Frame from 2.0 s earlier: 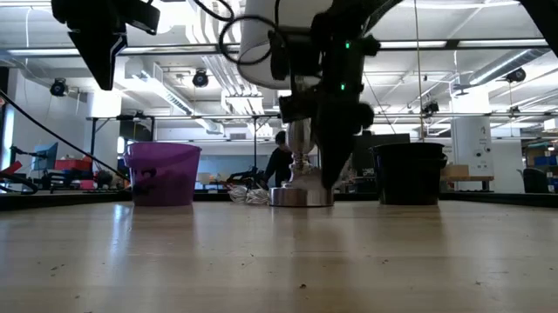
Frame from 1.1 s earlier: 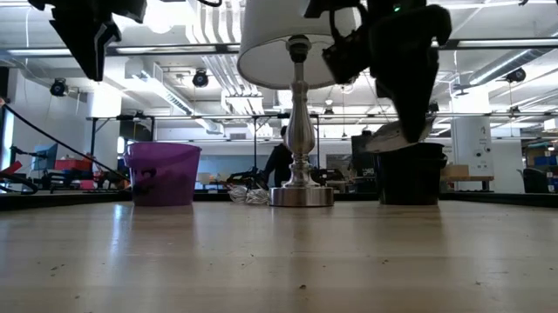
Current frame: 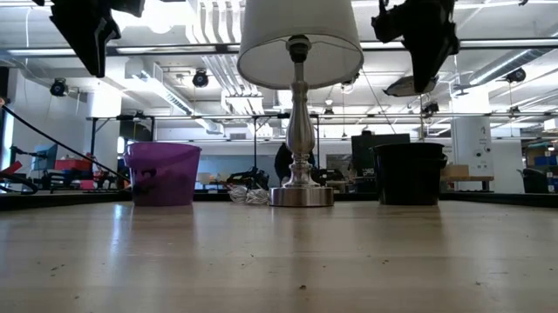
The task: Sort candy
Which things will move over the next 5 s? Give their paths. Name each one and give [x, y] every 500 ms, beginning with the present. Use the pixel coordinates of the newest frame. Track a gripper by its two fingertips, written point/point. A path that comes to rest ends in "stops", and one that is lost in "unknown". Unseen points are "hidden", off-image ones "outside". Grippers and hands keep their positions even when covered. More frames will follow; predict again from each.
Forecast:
white wrapped candy: [412, 86] [416, 84] [413, 99] [410, 114] hidden hidden hidden hidden hidden hidden hidden
robot's left gripper: [100, 77]/[96, 75] [101, 76]/[98, 75] [104, 76]/[101, 75] [104, 76]/[102, 74] [104, 76]/[102, 74] [104, 77]/[107, 75] [104, 70]/[109, 69] [103, 44]/[106, 40] [122, 57]/[125, 51] [135, 60]/[132, 52] [136, 75]/[132, 67]
robot's right gripper: [422, 92]/[422, 92] [422, 88]/[423, 88] [418, 98]/[419, 99] [415, 117]/[416, 117] [410, 115]/[415, 117] [421, 108]/[427, 106] [416, 107]/[423, 106] [409, 106]/[417, 107] [397, 97]/[407, 102] [393, 92]/[403, 98] [391, 79]/[401, 86]

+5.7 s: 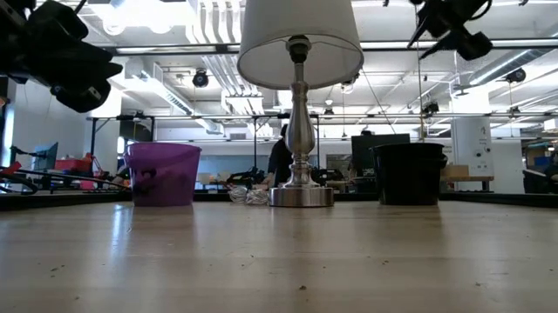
robot's left gripper: [119, 68]/[112, 60] [119, 69]/[112, 60] [109, 57]/[101, 47] [110, 56]/[102, 45] [110, 57]/[101, 46] [111, 58]/[102, 47] [111, 59]/[102, 49] [110, 68]/[101, 59] [120, 97]/[113, 91] [122, 83]/[114, 77] [127, 79]/[119, 73]
robot's right gripper: [406, 50]/[416, 59] outside outside outside [463, 3]/[467, 9] [432, 67]/[436, 72] [427, 89]/[431, 93] [424, 102]/[428, 107] [425, 117]/[428, 121] stops

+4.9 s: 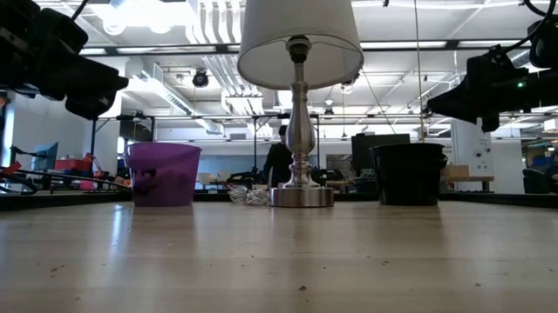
robot's left gripper: [125, 84]/[118, 78] [130, 73]/[123, 66] [131, 76]/[124, 69] [130, 68]/[123, 61] [130, 72]/[123, 66] [131, 56]/[123, 49] [131, 68]/[123, 61] stops

